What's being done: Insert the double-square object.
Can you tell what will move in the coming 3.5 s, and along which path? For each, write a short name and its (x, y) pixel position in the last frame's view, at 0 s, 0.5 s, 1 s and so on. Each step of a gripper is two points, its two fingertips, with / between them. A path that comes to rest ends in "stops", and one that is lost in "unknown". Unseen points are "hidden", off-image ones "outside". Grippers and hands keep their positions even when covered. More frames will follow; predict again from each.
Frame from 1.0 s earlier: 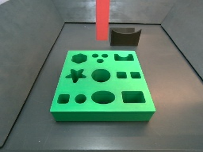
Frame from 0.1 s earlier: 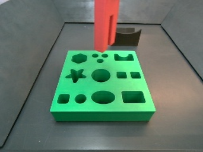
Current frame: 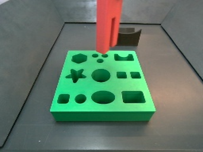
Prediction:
red double-square peg: (109, 20) (119, 26) (128, 31) (132, 39) (136, 47) (139, 48) (135, 50) (129, 58)
green shape-sorting board: (102, 83) (102, 83) (102, 83) (102, 83) (102, 83) (102, 83) (102, 83) (98, 83)
gripper: outside (132, 7)/(119, 3) (142, 16)/(131, 11) (139, 32)/(133, 26) (143, 42)/(140, 35) (147, 42)/(144, 34) (143, 45)/(140, 38) (137, 55)/(134, 47)

